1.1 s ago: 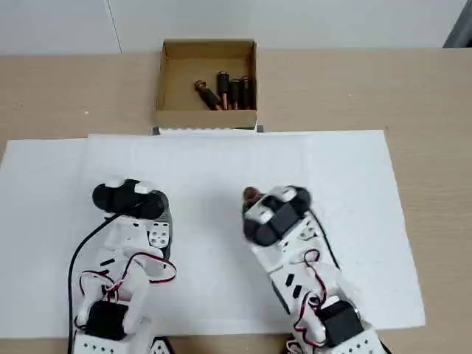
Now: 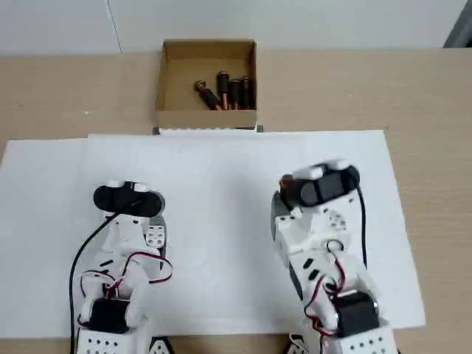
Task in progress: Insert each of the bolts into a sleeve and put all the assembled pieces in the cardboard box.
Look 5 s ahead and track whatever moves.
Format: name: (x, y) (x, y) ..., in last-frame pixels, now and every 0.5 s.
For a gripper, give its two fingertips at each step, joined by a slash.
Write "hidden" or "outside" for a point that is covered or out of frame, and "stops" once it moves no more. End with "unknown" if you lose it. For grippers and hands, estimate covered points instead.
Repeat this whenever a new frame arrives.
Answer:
copper bolt with black sleeve: (291, 194) (289, 151) (274, 108) (253, 74) (232, 77) (225, 88) stops
copper bolt with black sleeve: (209, 97) (209, 97) (209, 97) (209, 97) (208, 97) (203, 97) (188, 98) (177, 99) stops
copper bolt with black sleeve: (223, 90) (223, 90) (223, 90) (223, 90) hidden (213, 88) stops
right gripper: (280, 192)/(296, 188) (275, 151)/(294, 146) (262, 108)/(279, 103) (242, 73)/(258, 69) (222, 72)/(239, 68) (214, 77)/(233, 72) (217, 76)/(237, 71) (227, 74)/(247, 69) (274, 86)/(294, 83) (330, 109)/(349, 108) (358, 151)/(372, 151)

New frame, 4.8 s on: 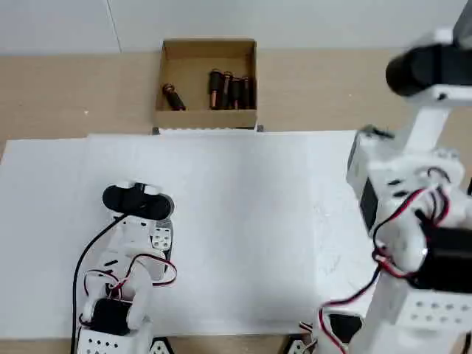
right gripper: (364, 130)/(380, 130) (350, 182)/(360, 183) (333, 207)/(342, 208) (325, 218)/(333, 218) stops

